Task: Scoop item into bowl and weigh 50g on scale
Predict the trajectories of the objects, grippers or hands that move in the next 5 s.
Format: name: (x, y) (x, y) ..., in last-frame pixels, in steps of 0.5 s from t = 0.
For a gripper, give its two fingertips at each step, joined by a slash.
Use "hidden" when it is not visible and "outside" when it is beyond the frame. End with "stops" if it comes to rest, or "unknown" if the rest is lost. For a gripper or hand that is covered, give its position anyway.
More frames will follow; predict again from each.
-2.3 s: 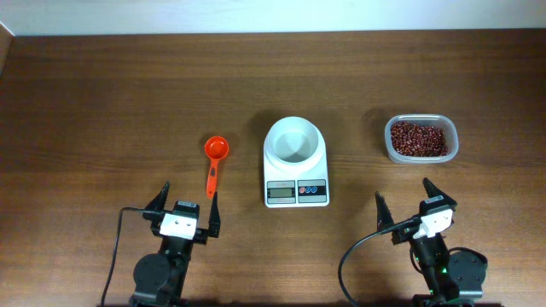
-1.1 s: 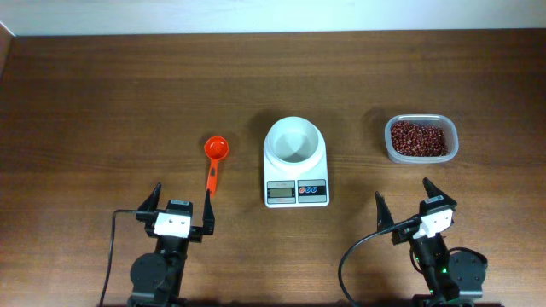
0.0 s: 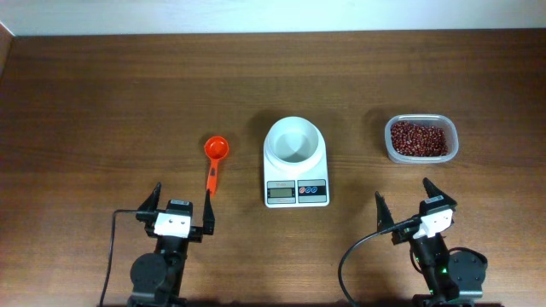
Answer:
robot's left gripper: (161, 185)/(207, 191) (161, 185)/(206, 191) (161, 185)/(206, 191) (161, 185)/(207, 191) (161, 185)/(207, 191) (161, 185)/(207, 191) (155, 188)/(202, 193) (199, 150)/(221, 152) (210, 179)/(210, 179) (299, 163)/(299, 163) (317, 196)/(317, 196)

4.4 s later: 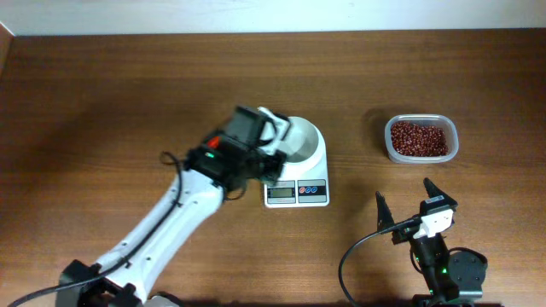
robot's left gripper: (276, 159)/(276, 159) (323, 193)/(323, 193) (309, 203)/(309, 203) (305, 202)/(305, 202) (304, 195)/(304, 195) (304, 186)/(304, 186) (305, 195)/(305, 195) (304, 194)/(304, 194) (305, 191)/(305, 191) (305, 186)/(305, 186) (300, 169)/(300, 169)

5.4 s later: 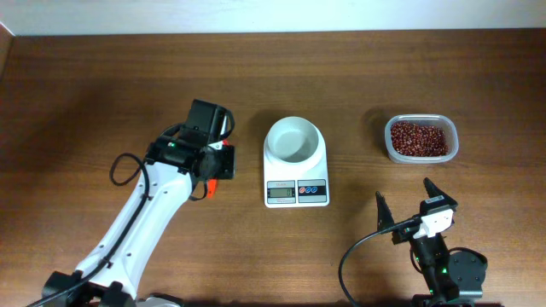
orange measuring scoop: (215, 160) (215, 160) (216, 161) (219, 164) (219, 171) (219, 168) (218, 170) (218, 169) (218, 170) (213, 156) (218, 125)
robot's left gripper: (216, 163)/(224, 163) (210, 175)/(226, 175) (211, 176)/(225, 177) (220, 170)/(226, 170) (217, 190)/(224, 190) (210, 186)/(224, 185) (202, 182)/(234, 179) (211, 180)/(225, 178) (213, 179)/(223, 178) (214, 165)/(219, 163) (216, 129)/(217, 124)

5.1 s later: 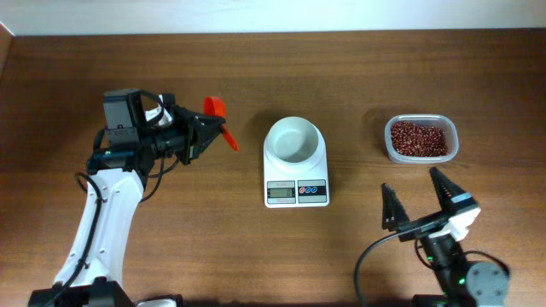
orange measuring scoop: (219, 119) (228, 115) (245, 120) (265, 123) (271, 122) (271, 121) (271, 120) (327, 123) (396, 127) (438, 133) (444, 137)
robot's left gripper: (222, 126)/(223, 122) (230, 123)/(230, 118) (253, 129)/(253, 123) (275, 131)/(275, 125) (276, 131)/(276, 126) (277, 131)/(277, 125) (277, 128)/(277, 122) (270, 137)/(285, 107) (267, 131)/(267, 131) (252, 180)/(252, 180) (254, 174)/(291, 193)
robot's right gripper: (386, 183)/(430, 168) (359, 109)/(383, 100) (289, 135)/(310, 129) (269, 141)/(294, 137) (282, 133)/(284, 133) (277, 130)/(286, 129) (282, 130)/(282, 130) (286, 127)/(286, 127) (405, 129)/(405, 129) (453, 134)/(453, 134) (458, 130)/(458, 130)

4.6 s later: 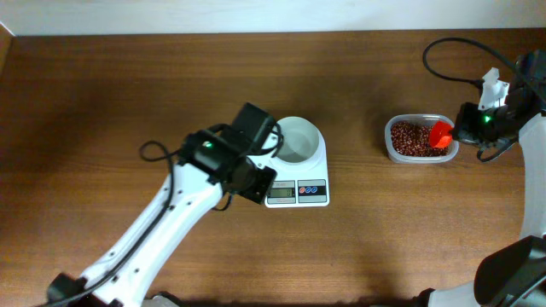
orange measuring scoop: (446, 134) (444, 138) (437, 139) (430, 137) (437, 139) (442, 135) (422, 133) (371, 132) (329, 134) (316, 130) (312, 125)
robot's left gripper: (256, 183)/(256, 183) (254, 173)/(291, 193) (258, 170)/(294, 191) stops
robot's right gripper: (455, 133)/(455, 133) (459, 133)/(459, 133) (434, 141)/(434, 141) (433, 142)/(433, 142) (451, 144)/(451, 145) (461, 144)/(461, 144) (457, 142)/(457, 142) (396, 137)/(396, 137) (351, 139)/(351, 139) (343, 133)/(343, 133) (338, 127)/(338, 127)

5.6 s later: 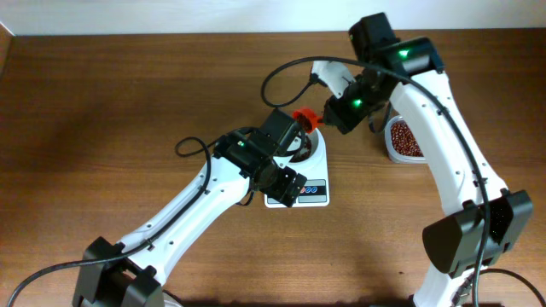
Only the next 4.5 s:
orange measuring scoop: (311, 119) (306, 120) (301, 116) (299, 118) (328, 107) (406, 122) (446, 133) (430, 136) stops
robot's right gripper: (326, 120)/(326, 120) (320, 122)/(320, 122) (316, 117)/(316, 117) (313, 118)/(313, 118) (347, 108)/(347, 108) (446, 118)/(446, 118) (450, 143)/(450, 143) (422, 144)/(422, 144) (439, 140)/(439, 140) (446, 142)/(446, 142)

